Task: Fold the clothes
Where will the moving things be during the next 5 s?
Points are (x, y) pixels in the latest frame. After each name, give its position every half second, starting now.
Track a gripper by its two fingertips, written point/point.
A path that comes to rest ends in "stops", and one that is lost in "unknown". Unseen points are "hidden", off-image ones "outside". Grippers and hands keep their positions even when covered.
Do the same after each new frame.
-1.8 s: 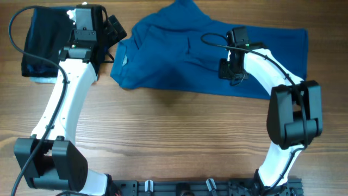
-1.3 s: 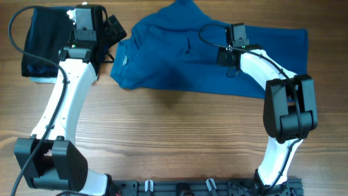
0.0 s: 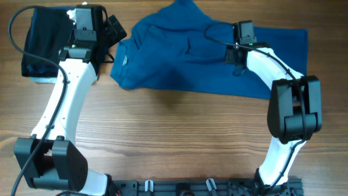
robot's right gripper: (236, 55)/(237, 56) (257, 54)/(262, 55) (250, 73)/(250, 73) (260, 46)/(260, 46) (296, 75)/(296, 75) (290, 83)/(291, 84) (297, 57)/(299, 58) (230, 46)/(231, 46) (194, 60)/(194, 60) (196, 50)/(196, 50) (220, 53)/(222, 52)

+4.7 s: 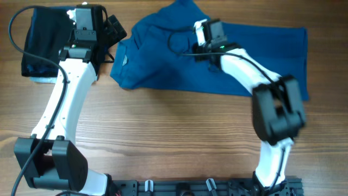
blue t-shirt: (207, 57) (207, 57) (207, 57) (207, 57) (207, 57) (207, 57) (213, 58) (222, 59) (222, 59) (222, 59) (220, 62)
robot's left gripper: (93, 41)/(117, 26) (93, 41)/(117, 26) (93, 41)/(117, 26) (93, 41)/(117, 26) (93, 41)/(117, 26) (93, 41)/(117, 26) (93, 41)/(117, 26) (93, 41)/(117, 26) (117, 42)/(137, 31) (156, 71)/(156, 71) (151, 85)/(151, 85)
robot's right gripper: (197, 47)/(203, 45) (222, 62)/(223, 62) (226, 62)/(226, 62) (312, 79)/(320, 84) (297, 92)/(307, 102) (300, 96)/(306, 103) (314, 95)/(314, 95) (316, 74)/(336, 89) (333, 50)/outside stops

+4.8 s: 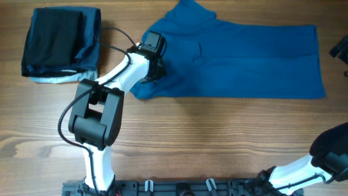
blue t-shirt: (222, 59) (217, 66) (217, 66) (217, 66) (218, 68) (219, 71) (221, 75) (221, 75) (221, 76) (220, 77) (219, 79)
robot's left gripper: (155, 76)/(155, 76) (152, 94)/(152, 94) (131, 39)/(133, 38) (120, 49)/(120, 49) (121, 50)/(121, 50) (121, 50)/(121, 50) (128, 41)/(128, 41) (156, 55)/(156, 55) (148, 67)/(148, 67) (143, 78)/(143, 78) (140, 21)/(156, 18)
robot's right gripper: (333, 50)/outside (333, 50)/outside (336, 47)/outside (334, 64)/(334, 64) (311, 86)/(311, 86) (317, 112)/(317, 112) (319, 86)/(319, 86) (316, 59)/(334, 79) stops

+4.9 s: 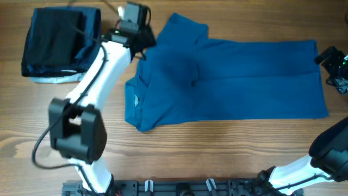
robot's left gripper: (138, 40)/(151, 36) (159, 22)/(169, 22) (169, 12)/(180, 12) (165, 25)/(177, 26) (163, 27)/(171, 28) (158, 30)/(169, 31) (162, 30)/(176, 32) stops
robot's right gripper: (316, 59)/(334, 79) (316, 59)/(333, 79) (316, 59)/(333, 79) (316, 59)/(333, 79) (316, 59)/(333, 79) (318, 57)/(335, 77) (319, 54)/(337, 74) (300, 43)/(325, 49) (305, 38)/(327, 43) (303, 47)/(323, 54) (309, 52)/(319, 56)

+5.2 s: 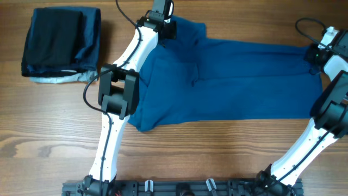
blue t-shirt: (219, 79) (219, 79) (219, 79) (219, 79) (219, 79) (219, 88) (219, 94) (218, 97) (216, 100) stops
robot's left gripper: (165, 29)/(175, 30) (164, 24)/(177, 26) (168, 27)/(170, 27) (169, 23)/(169, 23) (159, 20)/(159, 20) (161, 50)/(161, 50) (157, 72)/(157, 72) (160, 94)/(160, 94) (140, 107)/(140, 107) (142, 109)/(142, 109) (140, 110)/(140, 110)
robot's right gripper: (310, 51)/(316, 52) (308, 50)/(313, 51) (308, 50)/(312, 51) (304, 49)/(304, 49) (313, 42)/(314, 42) (321, 62)/(322, 62) (319, 68)/(320, 68) (317, 76)/(317, 76) (319, 83)/(319, 83) (312, 95)/(312, 95) (312, 97)/(312, 97)

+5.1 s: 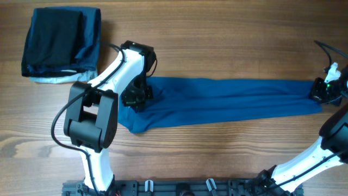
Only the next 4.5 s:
robot's left gripper: (138, 113)/(138, 113) (132, 122)/(138, 121) (150, 86)/(150, 85) (161, 92)/(161, 92) (161, 90)/(162, 90) (161, 90)/(162, 90) (161, 90)/(162, 90) stops
robot's right gripper: (312, 97)/(312, 97) (318, 73)/(338, 82) (297, 71)/(297, 71) (297, 79)/(297, 79) (297, 87)/(297, 87) (297, 109)/(297, 109) (304, 86)/(310, 90) (323, 78)/(330, 81) (314, 80)/(320, 81) (311, 85)/(317, 86)

